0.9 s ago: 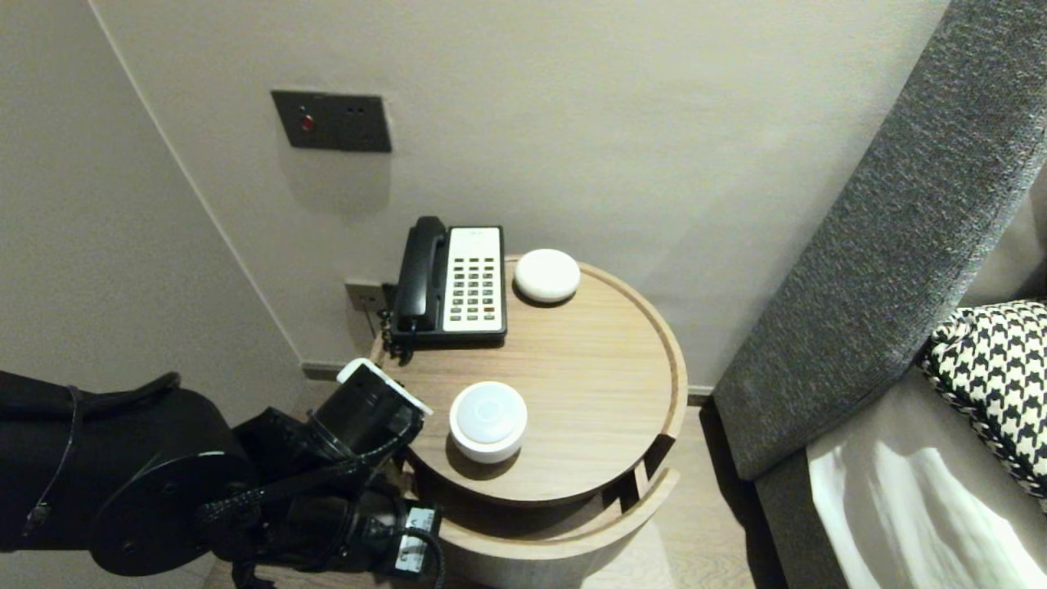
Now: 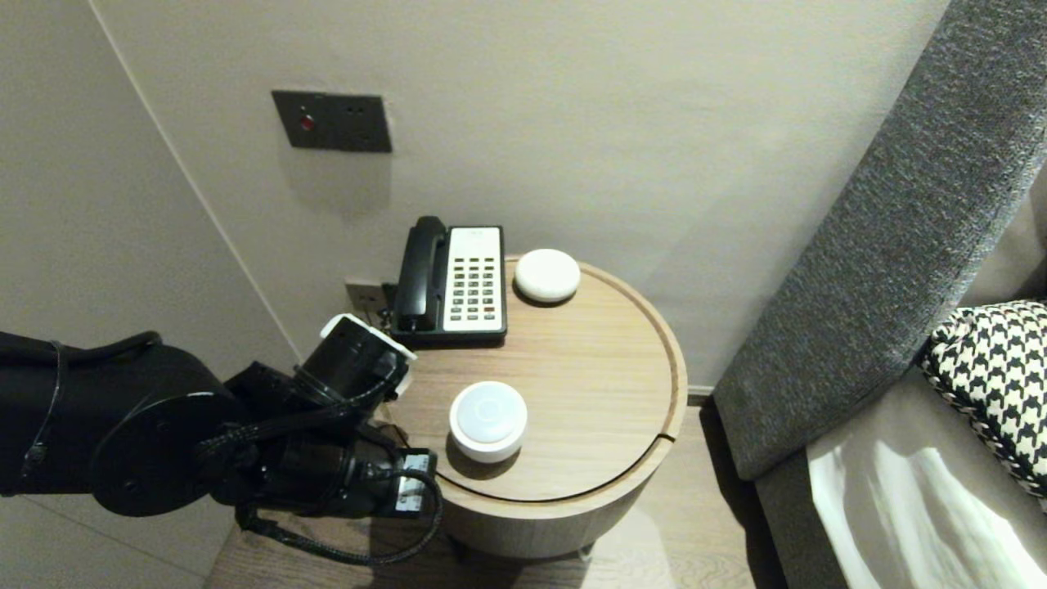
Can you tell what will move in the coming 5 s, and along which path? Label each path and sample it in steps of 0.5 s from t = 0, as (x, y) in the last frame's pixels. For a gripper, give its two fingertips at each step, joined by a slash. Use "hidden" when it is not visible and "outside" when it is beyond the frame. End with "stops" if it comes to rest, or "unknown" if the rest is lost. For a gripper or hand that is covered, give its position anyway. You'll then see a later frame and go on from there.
robot's left gripper: (422, 492)/(423, 492) (364, 564)/(365, 565) (233, 518)/(235, 518) (69, 459)/(71, 459) outside outside outside outside outside stops

